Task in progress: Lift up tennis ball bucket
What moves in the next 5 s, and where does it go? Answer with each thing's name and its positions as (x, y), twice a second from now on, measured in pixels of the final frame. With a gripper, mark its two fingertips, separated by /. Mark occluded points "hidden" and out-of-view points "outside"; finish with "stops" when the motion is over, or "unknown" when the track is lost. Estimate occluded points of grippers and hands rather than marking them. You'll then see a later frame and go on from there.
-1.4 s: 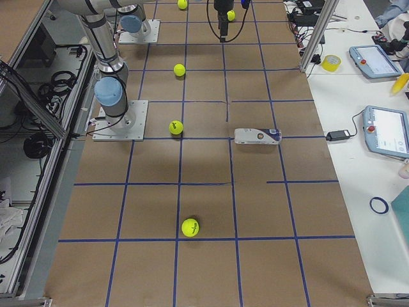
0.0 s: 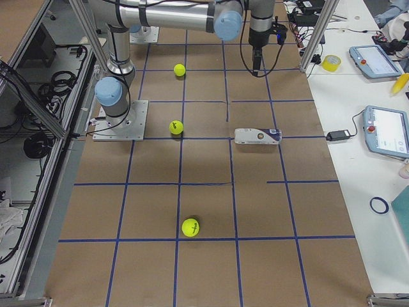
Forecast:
white tennis ball can: (258, 136) (258, 136) (258, 136) (258, 136) (258, 135) (259, 134) (254, 114) (248, 87) (243, 74) (239, 66) (235, 57)
robot's right gripper: (256, 62)/(255, 75) (283, 99)/(285, 113) (287, 121)/(289, 135) (279, 126)/(281, 140) (276, 128)/(277, 142) (276, 130)/(277, 141) (275, 104)/(279, 115) (256, 72)/(265, 81) (240, 53)/(251, 56) (230, 43)/(242, 41) (227, 44)/(238, 42)

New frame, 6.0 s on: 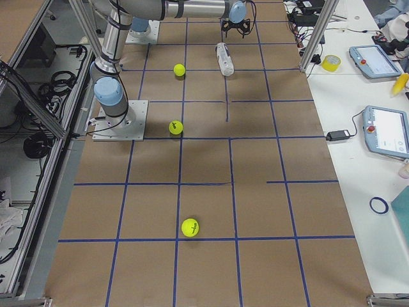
white tennis ball can: (224, 59) (224, 59) (224, 59) (224, 59) (224, 59) (224, 59) (229, 53) (236, 46) (242, 39) (244, 36) (246, 33)
robot's left gripper: outside outside (223, 7)/(224, 8) (223, 27)/(224, 26) (220, 40)/(222, 38) (219, 47)/(222, 44) (221, 50)/(223, 47) (230, 42)/(231, 42) (247, 24)/(248, 24) (250, 11)/(250, 11) (248, 16)/(248, 17)
robot's right gripper: (227, 37)/(243, 38) (227, 30)/(243, 35) (226, 30)/(241, 40) (224, 32)/(237, 43) (223, 34)/(236, 45) (222, 34)/(235, 45) (222, 35)/(235, 46) (223, 32)/(233, 44) (230, 27)/(232, 40) stops

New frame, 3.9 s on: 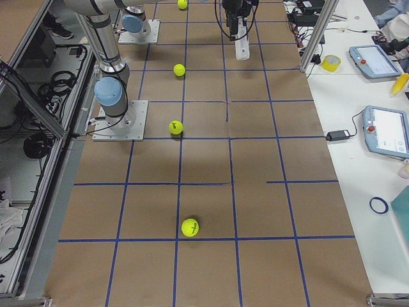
white tennis ball can: (242, 40) (243, 37) (245, 34) (247, 31) (246, 35) (245, 39) stops
robot's left gripper: (244, 27)/(245, 27) (251, 13)/(251, 14) (248, 14)/(248, 15) (249, 23)/(248, 24) (248, 29)/(248, 30) (247, 31)/(246, 32) (248, 24)/(245, 30) (241, 4)/(239, 11) outside outside outside

